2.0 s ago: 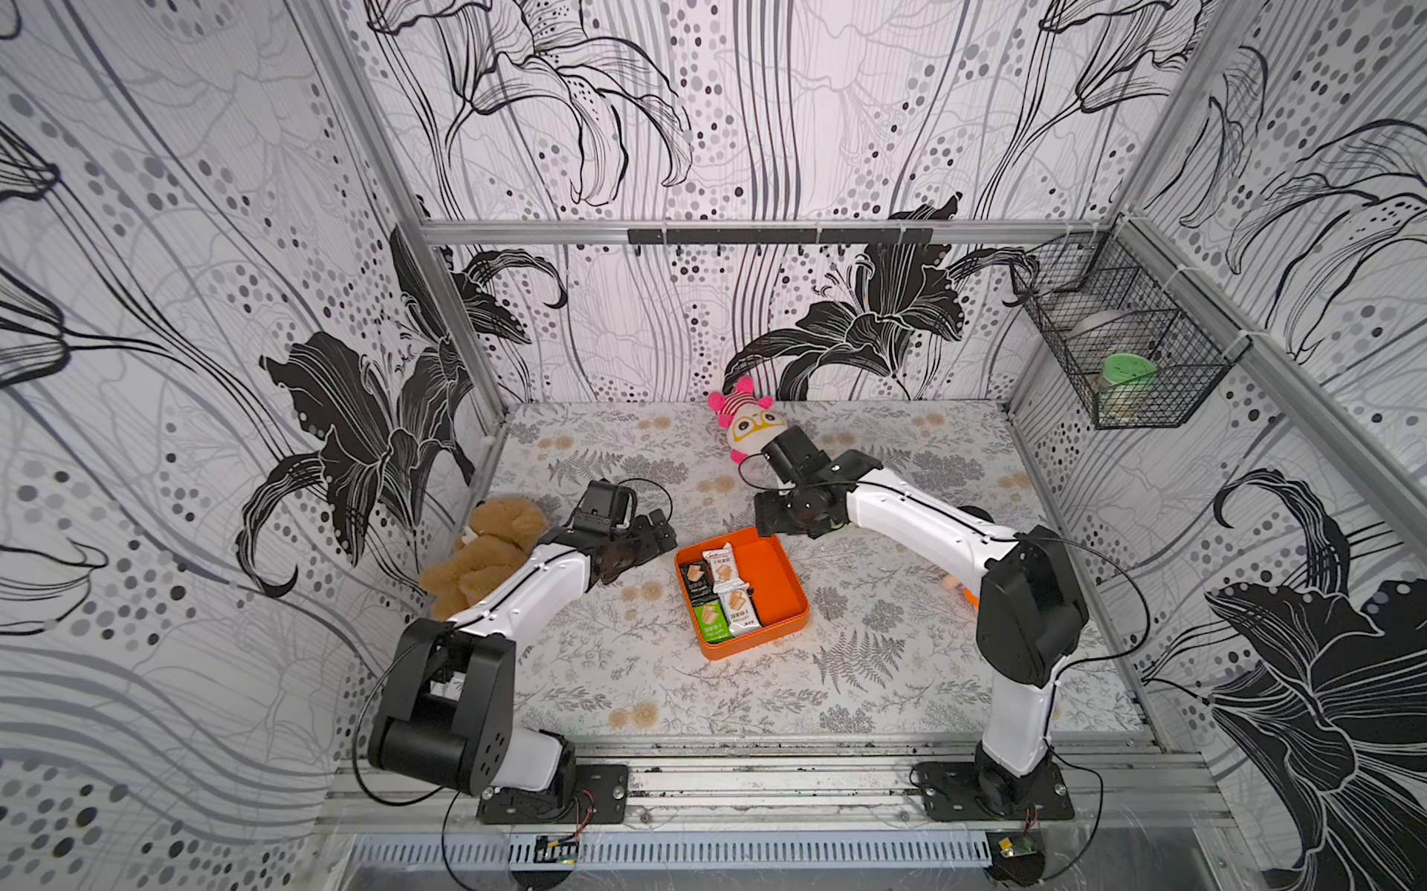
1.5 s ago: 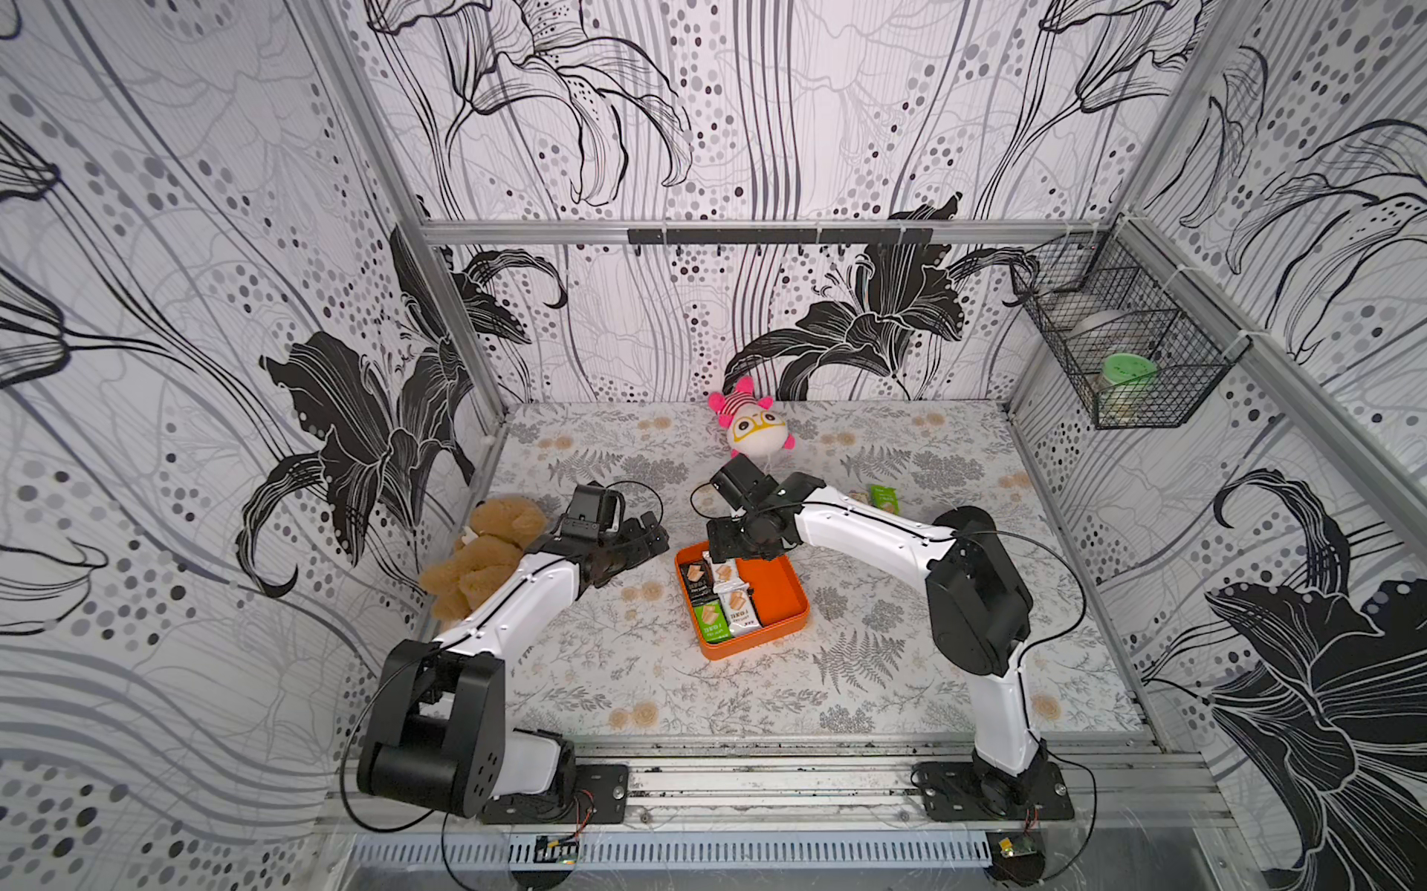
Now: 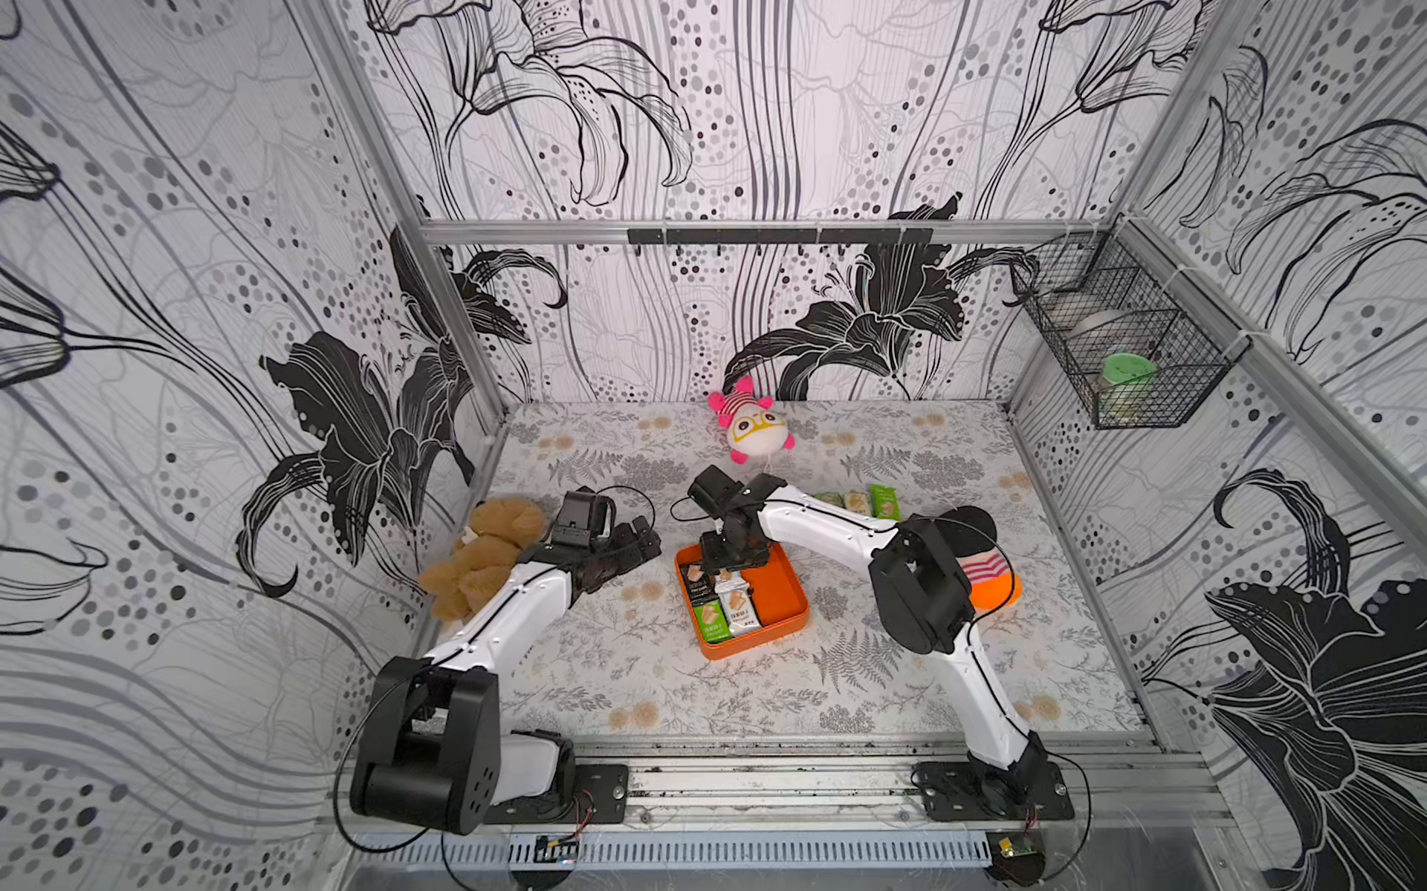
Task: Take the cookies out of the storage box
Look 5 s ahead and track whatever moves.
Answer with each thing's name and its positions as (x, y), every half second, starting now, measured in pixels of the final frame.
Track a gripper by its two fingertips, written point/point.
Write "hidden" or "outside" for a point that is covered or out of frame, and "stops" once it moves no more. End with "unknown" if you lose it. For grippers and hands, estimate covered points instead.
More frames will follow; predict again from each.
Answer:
white cookie packet: (727, 570) (743, 563) (760, 555) (776, 548) (843, 546) (841, 552) (839, 554) (838, 555) (838, 555) hidden hidden
robot's left gripper: (615, 564)/(660, 539) (615, 568)/(660, 543) (619, 564)/(663, 539) (651, 547)/(697, 527) (668, 539)/(714, 520) (669, 541)/(715, 520) (670, 540)/(715, 519) (667, 542)/(713, 523) (658, 559)/(706, 543) (621, 575)/(667, 551) (615, 575)/(660, 549)
robot's right gripper: (712, 568)/(742, 563) (717, 567)/(740, 562) (716, 558)/(740, 554) (763, 534)/(786, 533) (830, 536)/(853, 537) (829, 548)/(851, 547) (824, 549)/(853, 548) (821, 541)/(856, 541) (755, 548)/(791, 544) (717, 558)/(754, 552) (713, 563)/(748, 557)

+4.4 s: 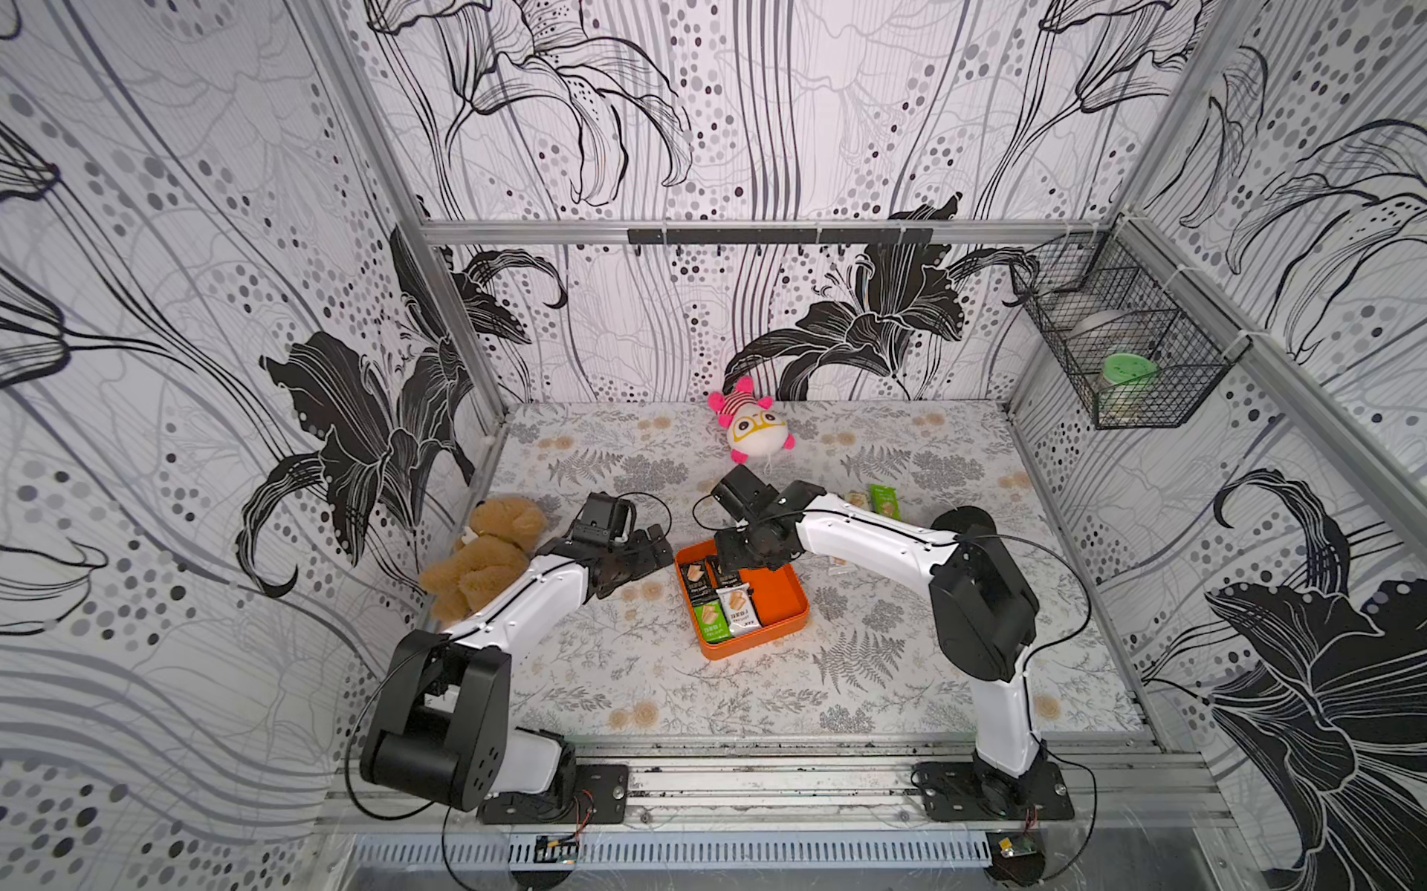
black cookie packet: (725, 570) (725, 570) (725, 570) (725, 570) (727, 570) (731, 570) (735, 567) (759, 559) (811, 547) (871, 542) (870, 546)
robot's left gripper: (626, 574)/(673, 551) (615, 575)/(660, 550) (615, 575)/(660, 549) (614, 574)/(659, 548) (614, 574)/(658, 547) (614, 574)/(658, 547) (618, 575)/(662, 548) (632, 569)/(674, 543) (654, 553)/(697, 529) (662, 548)/(705, 523) (664, 547)/(707, 521)
robot's right gripper: (723, 560)/(759, 554) (713, 562)/(749, 556) (715, 573)/(750, 567) (715, 570)/(748, 563) (718, 573)/(747, 566) (723, 569)/(746, 564) (722, 557)/(745, 552) (735, 562)/(759, 557) (807, 533)/(831, 534) (862, 532)/(886, 533) (857, 543)/(880, 542)

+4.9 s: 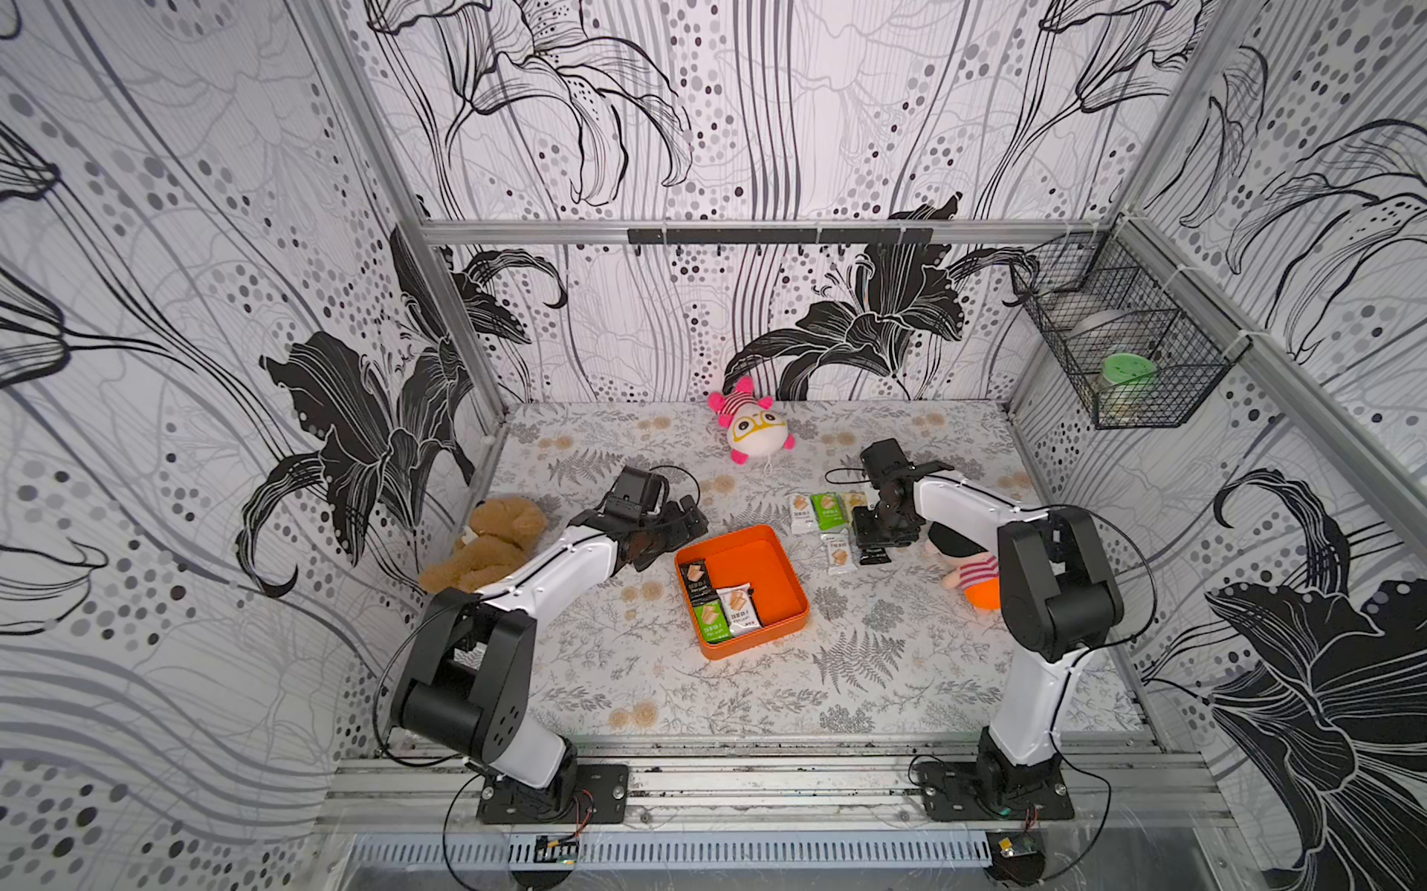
robot's left gripper: (664, 547)/(707, 521) (665, 548)/(709, 523) (660, 566)/(704, 541) (666, 567)/(709, 543) (681, 554)/(723, 531) (672, 519)/(721, 505) (704, 569)/(754, 561) (728, 596)/(768, 593) (710, 605)/(752, 604) (706, 604)/(747, 604) (718, 611)/(758, 611)
robot's right gripper: (859, 542)/(882, 541) (852, 543)/(885, 541) (832, 536)/(865, 534) (787, 594)/(821, 590) (790, 595)/(824, 593) (800, 572)/(839, 573) (833, 533)/(869, 541) (854, 550)/(888, 558) stops

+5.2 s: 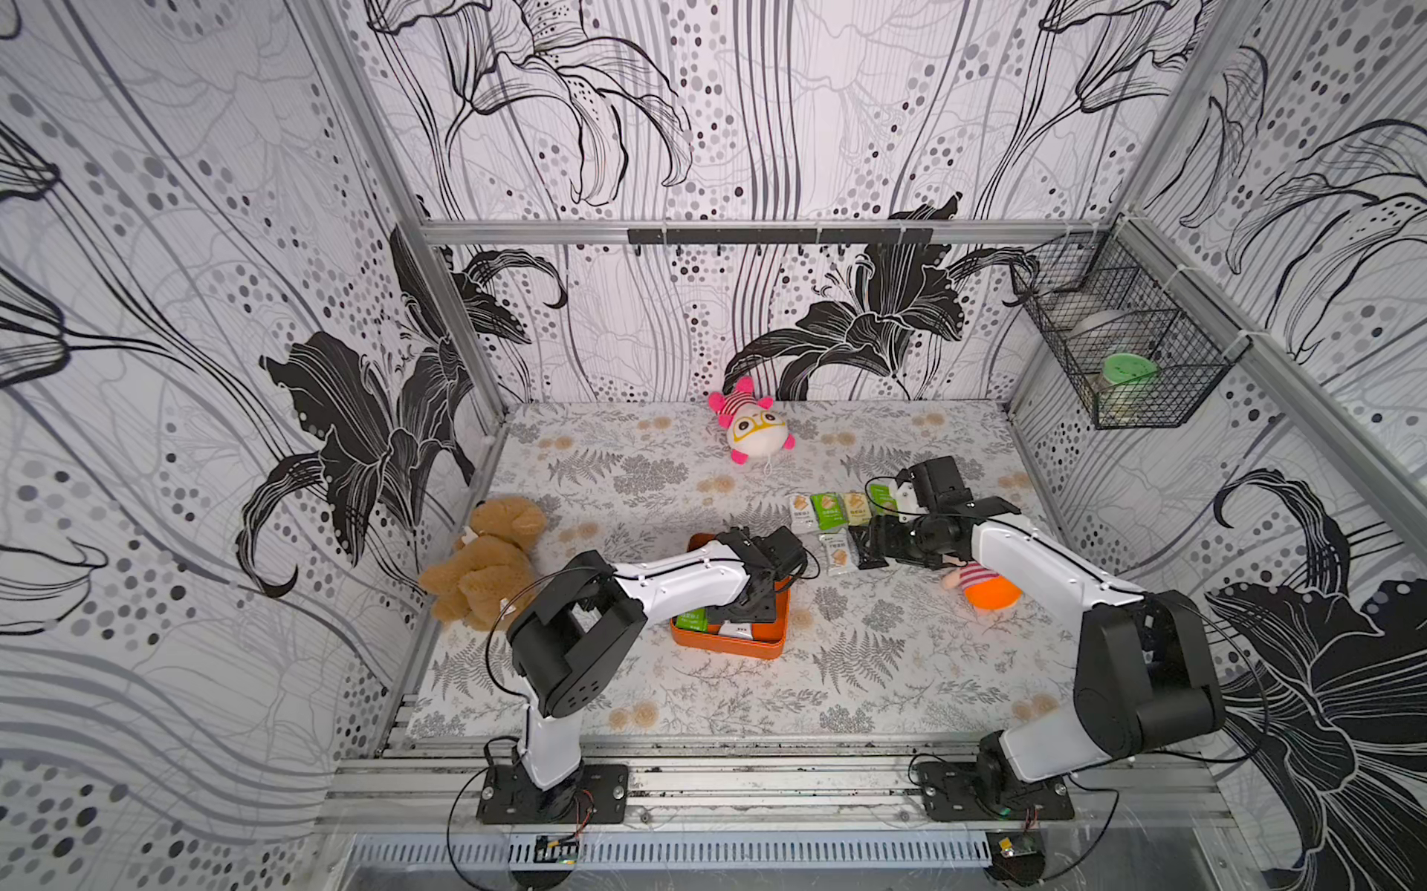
white cookie packet: (738, 617) (742, 617) (748, 613) (747, 607) (747, 606) (751, 601) (716, 567) (671, 527) (655, 514) stops
robot's left gripper: (721, 611)/(755, 611) (725, 615)/(751, 614) (730, 604)/(757, 604) (730, 592)/(758, 592) (730, 590)/(756, 591) (734, 581)/(761, 582) (735, 568)/(761, 569) (662, 509)/(688, 504) (635, 502)/(658, 499) (638, 497)/(664, 495) (631, 488)/(671, 482)

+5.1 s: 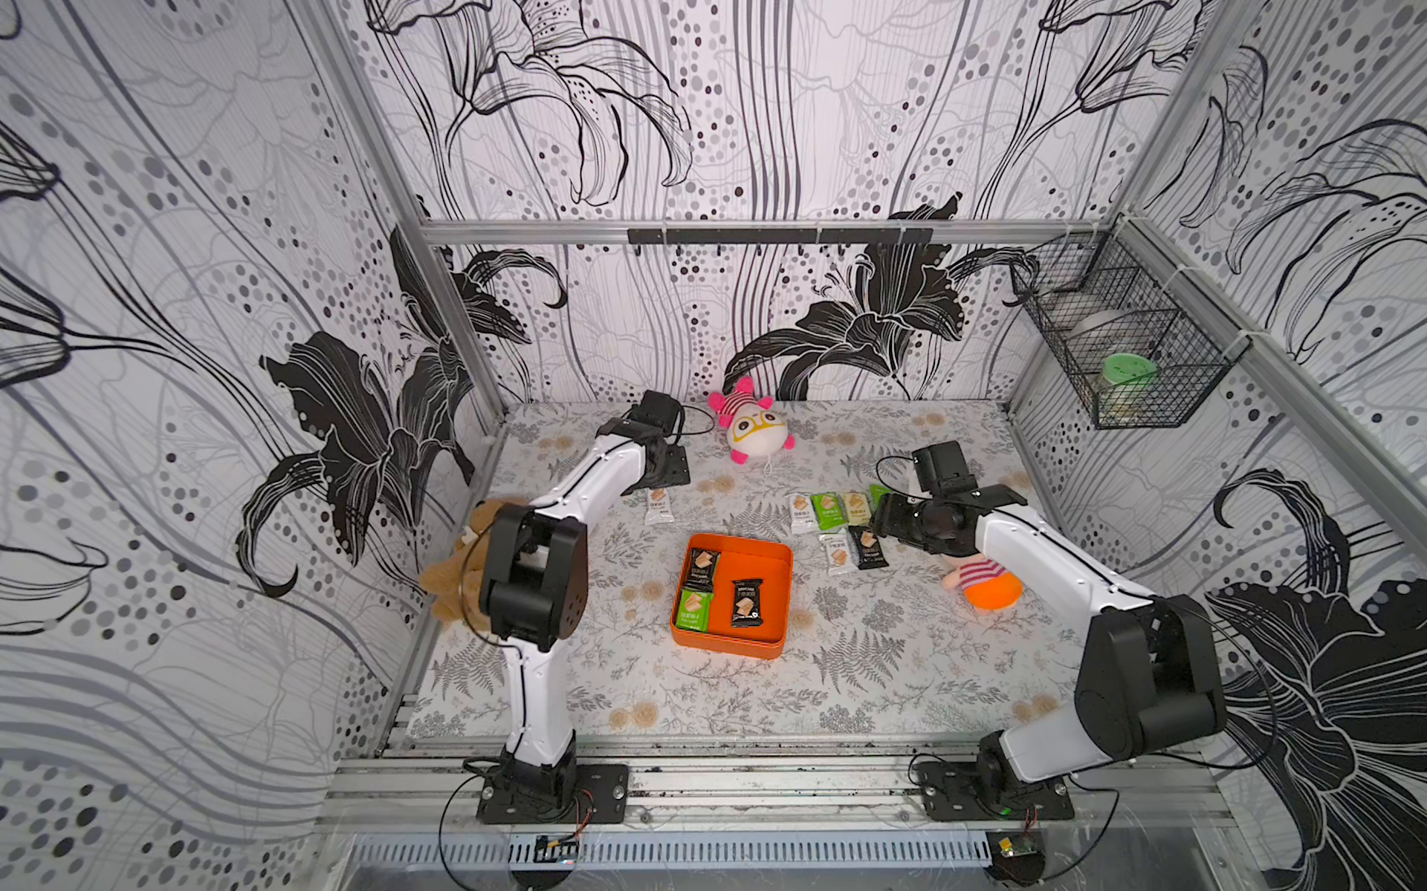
black cookie packet: (747, 601) (747, 601) (747, 601) (747, 601) (747, 605) (751, 606) (758, 593) (711, 555) (649, 518) (624, 512) (624, 512)
robot's left gripper: (633, 482)/(675, 475) (713, 548)/(758, 541) (729, 579)/(774, 574) (728, 595)/(768, 592) (733, 599)/(763, 597) (738, 597)/(762, 595) (745, 580)/(770, 579) (698, 542)/(723, 539) (631, 510)/(655, 506) (605, 504)/(628, 500) (605, 509)/(634, 503)
robot's right gripper: (871, 523)/(905, 534) (869, 540)/(903, 550) (872, 547)/(907, 555) (874, 552)/(909, 560) (876, 555)/(911, 562) (877, 555)/(912, 562) (877, 555)/(912, 562) (867, 531)/(901, 540) (856, 517)/(888, 528) (847, 501)/(878, 513) (846, 497)/(878, 508)

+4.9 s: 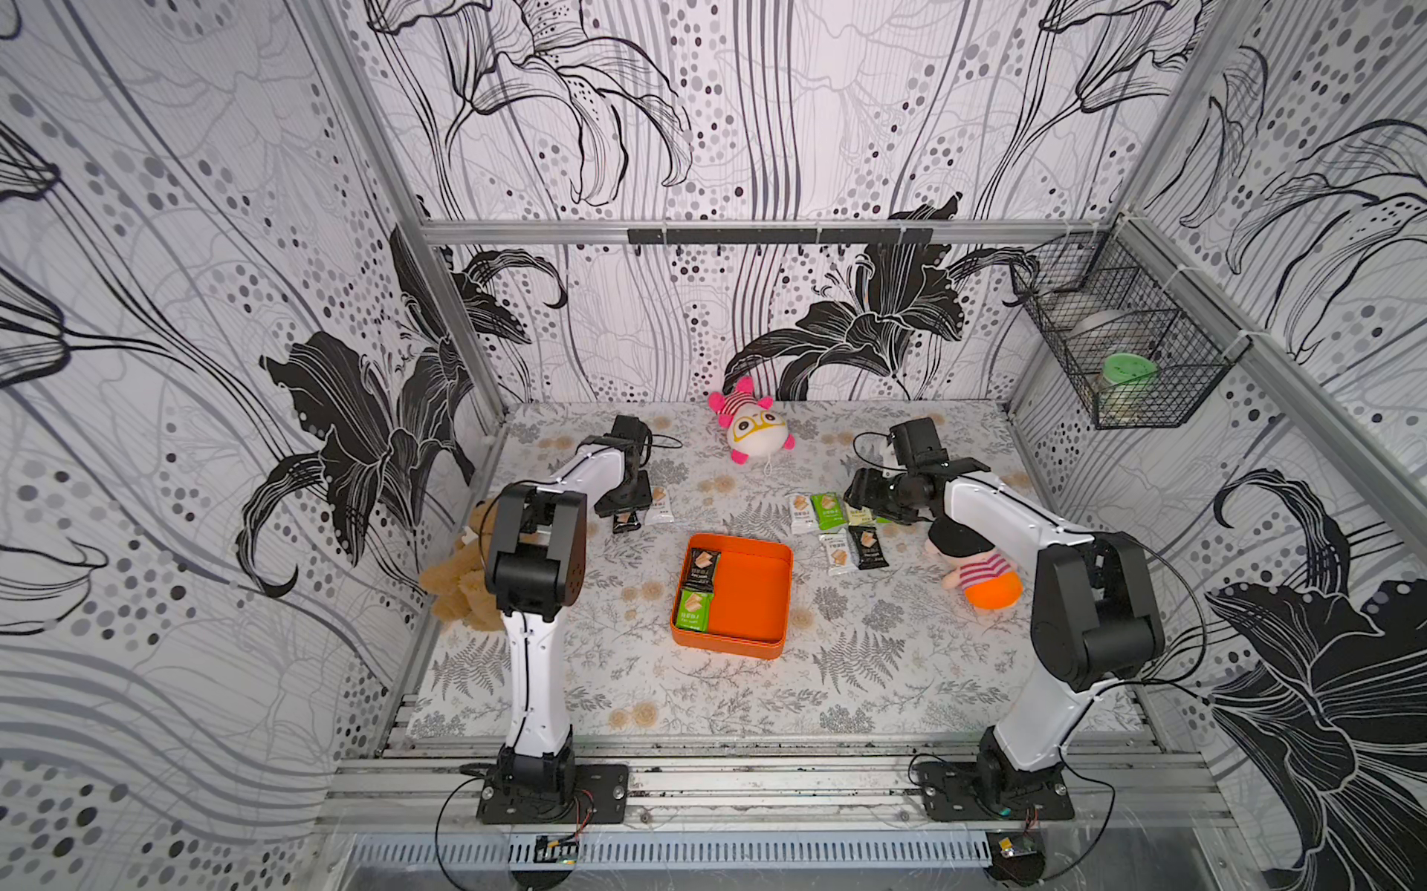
black cookie packet: (700, 568) (700, 568) (700, 568) (700, 568) (700, 568) (703, 571) (712, 575) (720, 577) (725, 577) (741, 577) (745, 577)
robot's left gripper: (607, 509)/(631, 504) (603, 513)/(639, 505) (672, 533)/(712, 530) (692, 548)/(732, 549) (691, 555)/(729, 556) (686, 564)/(724, 567) (696, 565)/(732, 566) (699, 568)/(729, 569) (700, 568)/(732, 570) (718, 571)/(751, 573) (722, 573)/(756, 575)
robot's right gripper: (846, 497)/(877, 508) (849, 496)/(881, 507) (858, 519)/(891, 529) (867, 527)/(900, 535) (867, 530)/(902, 537) (865, 528)/(899, 534) (867, 529)/(901, 535) stops

